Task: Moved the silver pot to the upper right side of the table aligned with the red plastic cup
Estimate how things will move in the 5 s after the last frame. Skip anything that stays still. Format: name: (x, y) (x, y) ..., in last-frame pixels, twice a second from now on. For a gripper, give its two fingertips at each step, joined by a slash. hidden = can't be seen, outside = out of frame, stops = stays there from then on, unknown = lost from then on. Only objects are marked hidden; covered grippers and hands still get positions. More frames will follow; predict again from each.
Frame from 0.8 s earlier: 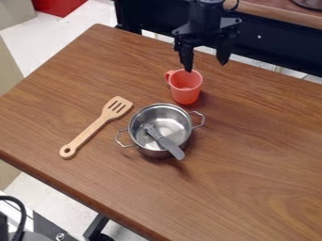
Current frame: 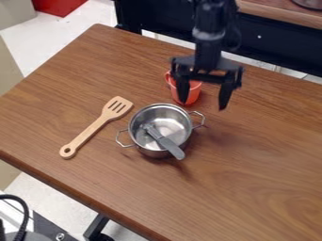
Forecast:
silver pot: (160, 131) (160, 131) (160, 131) (160, 131) (160, 131) (162, 131) (175, 132) (190, 133) (221, 132) (253, 118) (254, 110)
gray-handled metal utensil: (165, 142) (165, 142) (165, 142) (165, 142) (165, 142) (167, 142) (182, 143) (199, 143) (234, 140) (269, 123) (271, 112)
black robot gripper: (183, 104)/(222, 110) (188, 125)/(224, 137) (179, 128)/(214, 141) (176, 136)/(211, 148) (177, 142)/(211, 154) (182, 143)/(206, 152) (198, 143)/(214, 149) (216, 143)/(226, 146) (250, 138)/(256, 140) (277, 119)/(283, 120) (275, 109)/(281, 108)

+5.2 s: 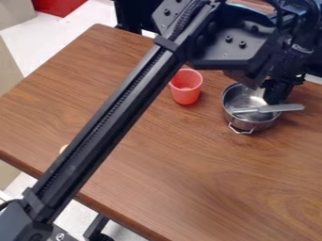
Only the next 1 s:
silver pot: (251, 107) (243, 109) (239, 111)
gray-handled metal utensil: (269, 109) (260, 110) (256, 114)
black robot gripper: (271, 105)/(277, 105) (259, 107)/(269, 104) (241, 111)/(268, 104)

